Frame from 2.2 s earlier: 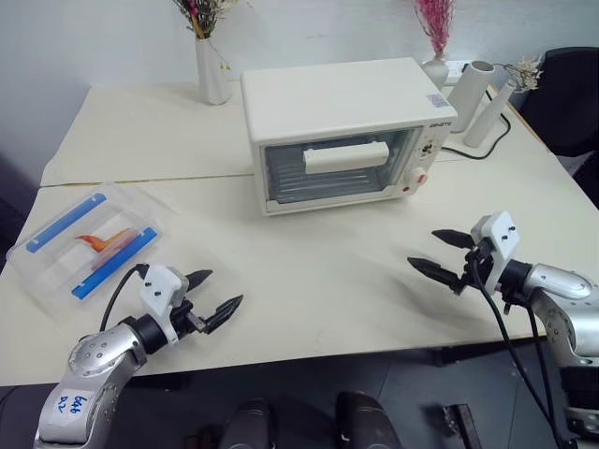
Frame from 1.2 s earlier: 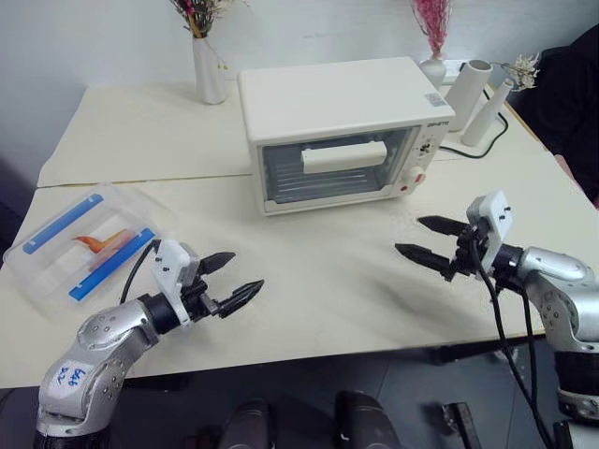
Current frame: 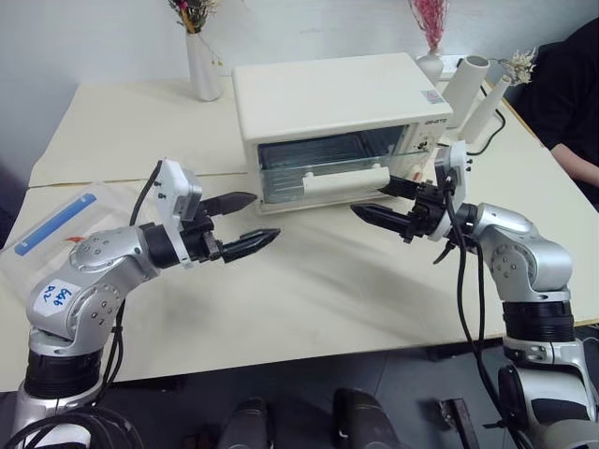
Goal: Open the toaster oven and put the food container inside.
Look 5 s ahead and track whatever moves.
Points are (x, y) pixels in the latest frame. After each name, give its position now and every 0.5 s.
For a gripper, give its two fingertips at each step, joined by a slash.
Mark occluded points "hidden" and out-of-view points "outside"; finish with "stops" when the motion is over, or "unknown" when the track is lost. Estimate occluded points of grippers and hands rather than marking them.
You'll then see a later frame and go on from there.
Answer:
clear food container with blue clips: (78, 248) (77, 248) (78, 246) (79, 246) (88, 242) (91, 240) (93, 239) (86, 241) (89, 240) (84, 242) (90, 240)
glass oven door with white handle: (335, 181) (336, 189) (336, 192) (337, 193) (347, 197) (349, 213) (348, 232) (344, 237) stops
white toaster oven: (338, 131) (338, 131) (340, 131) (341, 131) (352, 133) (355, 134) (355, 134) (349, 133) stops
left gripper: (257, 196)/(281, 230) (288, 178)/(298, 191) (292, 162)/(303, 164) (293, 165)/(298, 169) (298, 173)/(303, 178) (296, 198)/(301, 202) (292, 226)/(296, 230) (171, 202)/(197, 206) (58, 221)/(86, 229) (57, 253)/(64, 263) (57, 262)/(62, 270)
right gripper: (373, 181)/(350, 207) (372, 193)/(350, 216) (374, 197)/(353, 220) (375, 197)/(354, 219) (411, 217)/(388, 241) (426, 205)/(406, 235) (434, 184)/(417, 220) (407, 173)/(398, 216) (390, 175)/(385, 224) stops

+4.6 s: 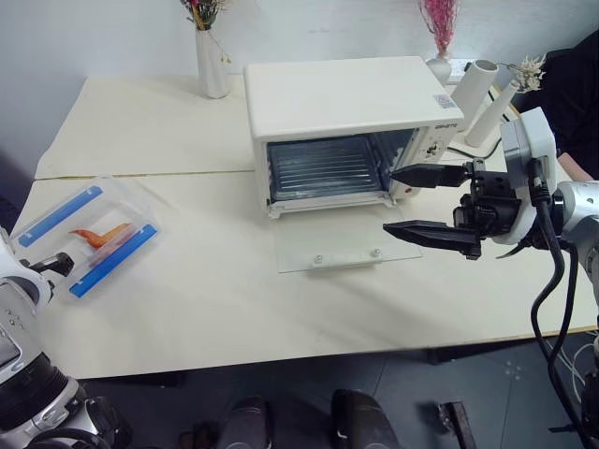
clear food container with blue clips: (82, 242) (92, 240) (124, 242) (202, 244) (237, 246) (259, 256) (325, 270) (365, 247) (376, 233) (371, 233) (367, 232)
glass oven door with white handle: (343, 237) (343, 237) (347, 237) (361, 239) stops
white toaster oven: (347, 133) (347, 133) (352, 133) (368, 134) (367, 133) stops
left gripper: (65, 255)/(72, 265) (55, 264)/(59, 271) (71, 257)/(73, 262) (148, 228)/(150, 233) (186, 220)/(187, 224) (208, 225)/(209, 228) (272, 226)/(273, 230) (305, 213)/(306, 217) (320, 207)/(321, 212) (324, 185)/(328, 190) (287, 191)/(290, 204)
right gripper: (389, 175)/(383, 226) (393, 176)/(385, 226) (400, 175)/(391, 224) (419, 188)/(405, 233) (437, 196)/(418, 239) (445, 193)/(425, 236) (451, 199)/(432, 241) (474, 209)/(451, 251) (487, 213)/(461, 253) (489, 215)/(463, 253) (459, 234)/(446, 264)

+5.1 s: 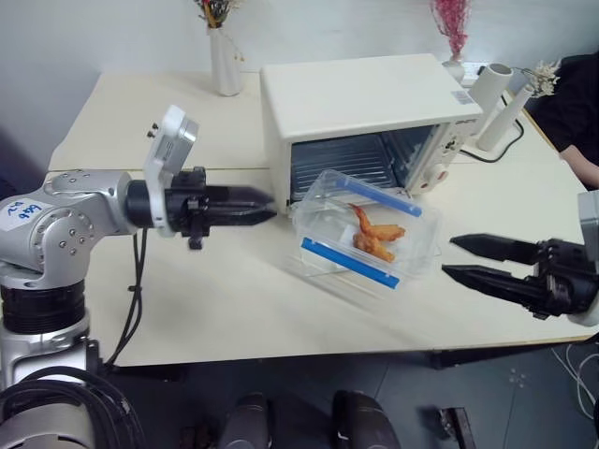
clear food container with blue clips: (367, 232) (365, 231) (367, 220) (354, 198) (353, 174) (347, 162) stops
glass oven door with white handle: (365, 238) (363, 238) (363, 238) (362, 237) (362, 237) (360, 236) (355, 236) (358, 236) (355, 224) (358, 175) (354, 163)
white toaster oven: (363, 132) (361, 131) (360, 131) (360, 131) (360, 131) (357, 130) stops
left gripper: (274, 197)/(277, 213) (291, 261)/(293, 266) (311, 266)/(311, 269) (323, 252)/(323, 255) (317, 208)/(317, 211) (320, 193)/(320, 196) (288, 204)/(289, 208) (240, 210)/(239, 255) (247, 211)/(245, 263) (238, 205)/(240, 253) (223, 193)/(227, 238)
right gripper: (449, 240)/(441, 268) (399, 293)/(396, 305) (409, 266)/(406, 272) (399, 229)/(396, 235) (386, 207)/(382, 212) (376, 182)/(374, 186) (398, 207)/(393, 212) (427, 268)/(423, 272) (423, 246)/(419, 250) (466, 189)/(457, 199) (527, 194)/(508, 223)

